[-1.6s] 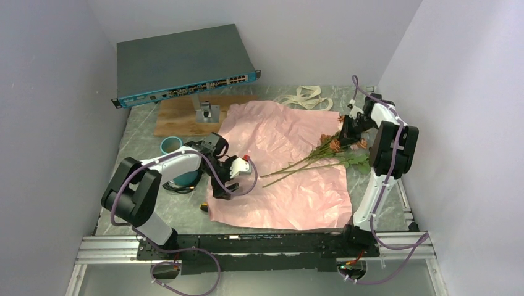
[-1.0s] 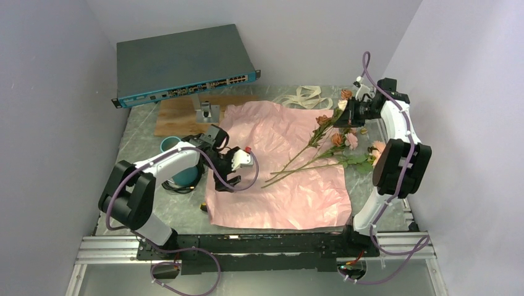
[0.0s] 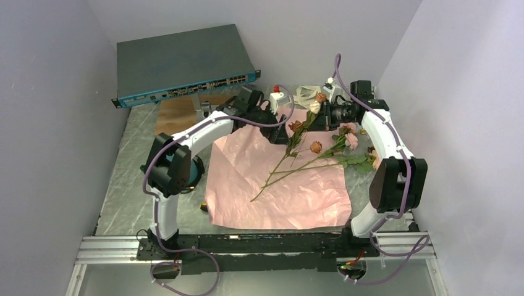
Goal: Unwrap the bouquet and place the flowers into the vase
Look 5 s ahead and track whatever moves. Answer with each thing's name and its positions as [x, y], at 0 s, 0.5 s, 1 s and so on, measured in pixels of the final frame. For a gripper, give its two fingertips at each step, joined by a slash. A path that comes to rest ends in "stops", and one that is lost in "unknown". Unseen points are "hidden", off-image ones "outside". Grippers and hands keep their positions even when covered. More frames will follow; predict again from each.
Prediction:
rust-orange rose stem: [296, 139] [289, 131] [283, 124] [275, 85] [248, 54] [193, 54] [136, 55] [144, 56] [157, 65] [166, 88] [174, 110]
small cream rosebud stem: [304, 126] [303, 122] [302, 119] [305, 143] [308, 148] stops
robot's left gripper: [282, 132]/[290, 142] [294, 135]/[296, 136] [285, 122]/[285, 122] [275, 89]/[275, 89] [244, 61]/[244, 61] [178, 44]/[178, 44] [124, 55]/[124, 55] [137, 56]/[137, 56] [150, 71]/[150, 71] [164, 105]/[165, 105] [158, 119]/[177, 121]
robot's right gripper: [308, 129]/[308, 129] [304, 130]/[304, 130] [313, 123]/[321, 123] [315, 117]/[326, 118] [315, 118]/[326, 119] [314, 119]/[325, 121] [311, 118]/[322, 120] [311, 121]/[321, 123] [311, 124]/[321, 125] stops

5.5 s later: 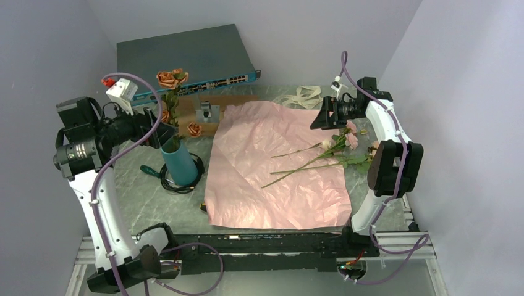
peach rose stem: [348, 162] [348, 162] [348, 162] [348, 162] [348, 162] [348, 162] [348, 162] [345, 161] [337, 136] [319, 107] [300, 101]
robot's left gripper: [157, 121]/[177, 128] [188, 137]/[201, 152] [240, 135]/[245, 152] [268, 143]/[273, 158] [266, 144]/[271, 161] [265, 144]/[271, 161] [261, 146]/[267, 164] [257, 147]/[263, 166] [261, 136]/[267, 157] [277, 107]/[280, 124] [291, 101]/[291, 110]
robot's right gripper: [311, 127]/[321, 128] [312, 130]/[322, 130] [318, 135]/[330, 135] [343, 148]/[353, 149] [352, 160]/[371, 168] [359, 155]/[377, 166] [357, 158]/[365, 165] [359, 149]/[359, 150] [348, 122]/[349, 122] [323, 99]/[323, 99] [304, 98]/[304, 98]

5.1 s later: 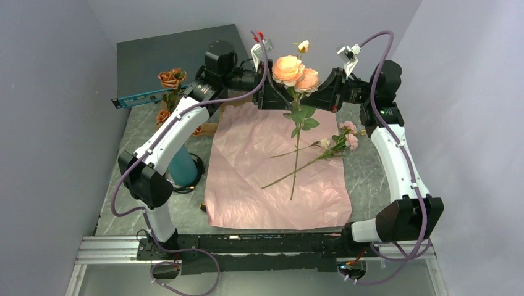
peach rose stem: [297, 101] [293, 101] [285, 102] [241, 93] [196, 86] [148, 84] [119, 71] [110, 71] [103, 73] [112, 83] [127, 98]
robot's left gripper: [292, 99]/[292, 107] [293, 95]/[293, 101] [286, 96]/[286, 96] [241, 77]/[241, 77] [194, 83]/[194, 83] [137, 84]/[137, 84] [127, 68]/[127, 68] [124, 72]/[124, 72] [105, 72]/[105, 72] [110, 94]/[110, 94] [121, 112]/[129, 110]
robot's right gripper: [301, 100]/[301, 100] [295, 103]/[295, 103] [292, 107]/[292, 98] [290, 107]/[292, 95] [289, 109]/[293, 98] [289, 112]/[294, 102] [290, 118]/[295, 107] [290, 119]/[296, 108] [290, 120]/[296, 110] [290, 120]/[296, 110] [290, 119]/[302, 112]

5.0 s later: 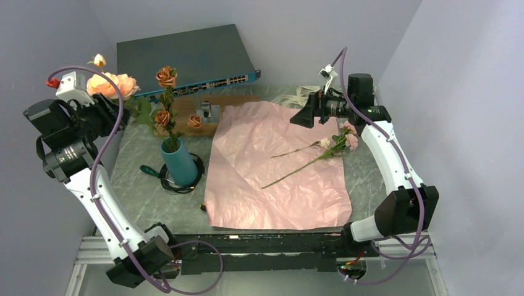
pink rose stem: [327, 152] [327, 152] [327, 152] [327, 152] [327, 152] [327, 153] [324, 142] [320, 127] [306, 115] [284, 113] [278, 111]
robot's left gripper: [120, 113]/[131, 110] [120, 122]/[145, 115] [135, 127]/[158, 129] [149, 127]/[171, 134] [156, 120]/[177, 134] [161, 110]/[180, 126] [161, 100]/[181, 116] [174, 88]/[188, 101] [208, 82]/[214, 96] [265, 101]/[266, 112] [284, 110]/[282, 120]
robot's right gripper: [290, 120]/[302, 112] [294, 120]/[307, 116] [321, 128]/[335, 133] [338, 137]/[351, 146] [335, 137]/[346, 146] [337, 144]/[341, 147] [340, 138]/[341, 138] [337, 113]/[338, 113] [310, 100]/[310, 100] [288, 99]/[288, 99] [280, 101]/[280, 101]

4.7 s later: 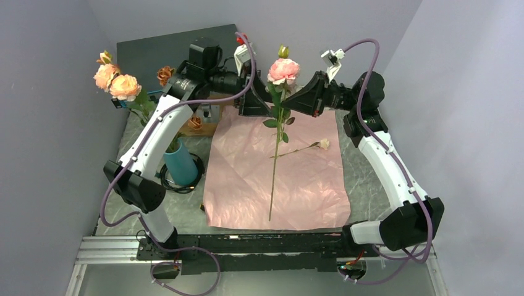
pink rose stem: [279, 112] [277, 110] [271, 105] [241, 94] [182, 92] [143, 87] [124, 59] [137, 75] [153, 100] [164, 114] [173, 123]
robot's left gripper: [275, 101]/[274, 114] [284, 112]/[284, 116] [276, 109]/[276, 109] [247, 101]/[247, 101] [187, 101]/[187, 101] [155, 95]/[155, 95] [127, 62]/[127, 62] [140, 87]/[140, 87] [150, 107]/[153, 107] [142, 123]/[166, 121] [146, 147]/[173, 149]
robot's right gripper: [282, 102]/[282, 102] [278, 101]/[278, 100] [278, 100]/[279, 96] [278, 104]/[284, 93] [278, 110]/[285, 99] [277, 116]/[284, 106] [277, 116]/[285, 106] [278, 117]/[287, 107] [279, 118]/[288, 108] [289, 120]/[299, 113] [296, 122]/[306, 117]

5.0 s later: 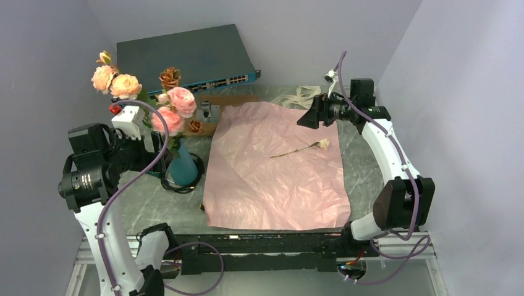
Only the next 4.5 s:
pink rose stem: [174, 124] [185, 123] stops
small cream rosebud stem: [306, 148] [306, 148] [306, 148] [306, 149] [306, 151] [308, 153] [306, 144] [301, 137] [298, 140] [297, 150]
robot's left gripper: [147, 151]/[173, 154] [158, 154]/[182, 166] [168, 139]/[187, 155] [166, 114]/[184, 131] [163, 92]/[180, 110] [184, 84]/[197, 106] [213, 66]/[222, 93] [259, 77]/[259, 103] [279, 98]/[274, 120] [294, 151]/[289, 159]
robot's right gripper: [298, 122]/[308, 117] [305, 126]/[315, 123] [315, 136]/[326, 131] [315, 140]/[322, 132] [312, 149]/[315, 145] [316, 156]/[316, 155] [312, 145]/[312, 145] [304, 140]/[304, 140] [299, 138]/[299, 138] [298, 147]/[298, 147]

